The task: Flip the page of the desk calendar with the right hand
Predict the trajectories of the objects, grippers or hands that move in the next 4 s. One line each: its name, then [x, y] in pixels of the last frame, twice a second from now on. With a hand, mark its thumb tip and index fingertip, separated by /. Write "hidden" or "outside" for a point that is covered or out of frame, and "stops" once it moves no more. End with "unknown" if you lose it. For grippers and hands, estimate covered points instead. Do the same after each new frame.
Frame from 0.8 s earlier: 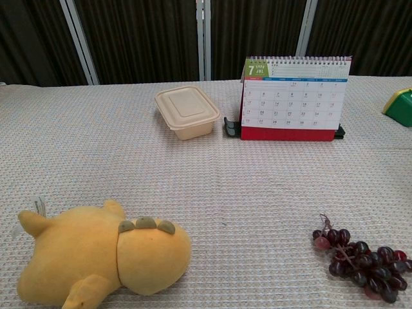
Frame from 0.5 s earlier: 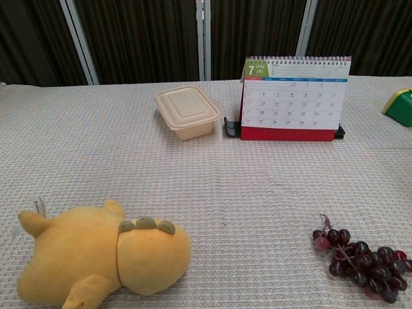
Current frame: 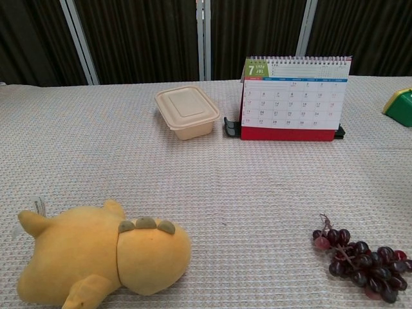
desk calendar: [293, 98] [293, 98] [293, 98] [293, 98] [288, 97] [281, 95] stops
black calendar holder: [285, 129] [285, 129] [285, 129] [285, 129] [280, 129] [273, 128] stops
right robot hand: outside [334, 104]/[342, 111] [328, 125]/[330, 129] [323, 126]/[321, 129] [306, 121]/[301, 125] [279, 88]/[273, 93] [274, 12]/[272, 30] [297, 0]/[296, 1] [310, 36]/[320, 0]

